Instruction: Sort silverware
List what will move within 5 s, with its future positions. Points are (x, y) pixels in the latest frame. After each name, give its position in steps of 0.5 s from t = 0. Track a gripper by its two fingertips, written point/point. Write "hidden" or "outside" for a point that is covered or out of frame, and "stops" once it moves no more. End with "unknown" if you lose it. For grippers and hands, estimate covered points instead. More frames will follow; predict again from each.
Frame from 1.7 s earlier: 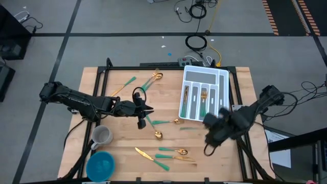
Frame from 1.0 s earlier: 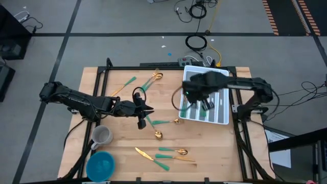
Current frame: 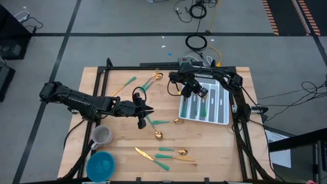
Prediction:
white cutlery tray: (205, 95) (205, 95) (205, 95) (205, 95) (204, 95) (202, 95) (199, 95) (199, 95) (199, 95) stops
green-handled gold spoon: (195, 101) (195, 103) (195, 103) (194, 103) (193, 103) (190, 103) (187, 103) (187, 103) (188, 103) (191, 102) (191, 102)
robot's right gripper: (199, 92)/(199, 92) (194, 92)/(194, 92) (193, 92)/(193, 92) (194, 93)/(194, 92) (194, 94)/(193, 92) (189, 88)/(189, 87) (185, 95)/(184, 93) (197, 126)/(197, 125) (214, 129)/(214, 129) (221, 124)/(221, 124) (222, 120)/(222, 120)

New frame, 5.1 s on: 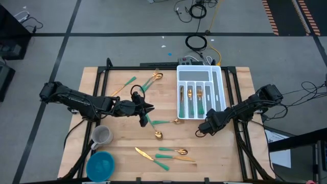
robot's left gripper: (154, 106)/(155, 108) (154, 109)/(155, 112) (154, 117)/(155, 120) (149, 109)/(149, 111) (132, 72)/(134, 74) (128, 72)/(130, 73) (124, 77)/(126, 78) (135, 79)/(137, 80) (145, 72)/(149, 75) (147, 77)/(152, 82) (149, 82)/(150, 82)
robot's right gripper: (222, 122)/(222, 122) (195, 143)/(195, 143) (181, 148)/(182, 142) (177, 145)/(179, 139) (184, 126)/(186, 120) (186, 127)/(189, 120) stops

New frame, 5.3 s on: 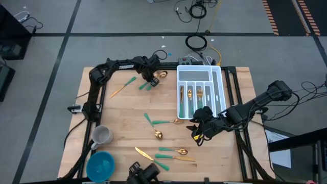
green-handled gold fork: (150, 81) (166, 83) (183, 86) (196, 88) (200, 89) (201, 93) (200, 97) (200, 100) stops
robot's left gripper: (149, 80)/(150, 80) (150, 75)/(150, 75) (179, 79)/(179, 79) (201, 89)/(201, 89) (200, 90)/(201, 90) (202, 89)/(202, 89) (199, 96)/(200, 96) (199, 100)/(199, 100) (200, 101)/(200, 101) (200, 100)/(202, 101) (199, 99)/(202, 100)
robot's right gripper: (186, 127)/(189, 121) (189, 130)/(191, 124) (207, 148)/(209, 143) (212, 155)/(213, 149) (213, 156)/(213, 150) (211, 153)/(211, 147) stops

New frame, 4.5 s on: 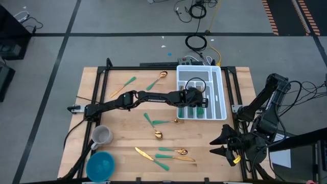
robot's left gripper: (200, 100)/(202, 101) (199, 99)/(202, 100) (195, 96)/(198, 96) (193, 95)/(196, 96) (191, 81)/(194, 83) (151, 70)/(154, 73) (142, 87)/(143, 90) (158, 116)/(158, 119) (155, 129)/(154, 132) (157, 127)/(155, 130) (156, 127)/(154, 129)
robot's right gripper: (210, 151)/(210, 144) (210, 152)/(209, 145) (209, 153)/(209, 146) (209, 152)/(209, 145) (208, 150)/(208, 142) (207, 146)/(207, 139) stops

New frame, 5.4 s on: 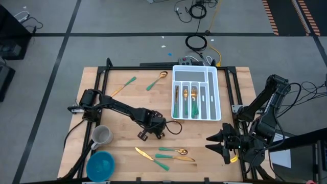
green-handled gold spoon: (153, 127) (151, 128) (165, 104) (179, 80) (182, 87) (185, 94) (185, 97) (185, 100) stops
robot's left gripper: (153, 129)/(153, 129) (155, 127)/(155, 128) (174, 102)/(174, 102) (183, 78)/(183, 78) (189, 90)/(189, 90) (185, 92)/(185, 92) (186, 96)/(186, 96) (185, 99)/(185, 99) (185, 99)/(185, 99) (185, 100)/(187, 100) (184, 96)/(187, 96)

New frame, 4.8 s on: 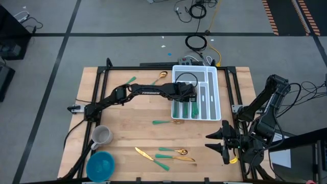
robot's left gripper: (185, 98)/(187, 98) (187, 93)/(190, 93) (189, 93)/(191, 95) (166, 115)/(166, 118) (154, 60)/(155, 62) (127, 50)/(130, 52) (126, 73)/(128, 75) (126, 81)/(127, 82) (123, 79)/(128, 84) (122, 84)/(127, 89) (125, 89)/(126, 91)
robot's right gripper: (205, 145)/(205, 137) (205, 145)/(205, 137) (205, 145)/(205, 137) (205, 145)/(205, 137) (205, 145)/(205, 138) (204, 138)/(205, 131) (201, 132)/(204, 125) (200, 127)/(203, 121) (198, 124)/(202, 118) (197, 120)/(201, 115) (196, 119)/(199, 114)

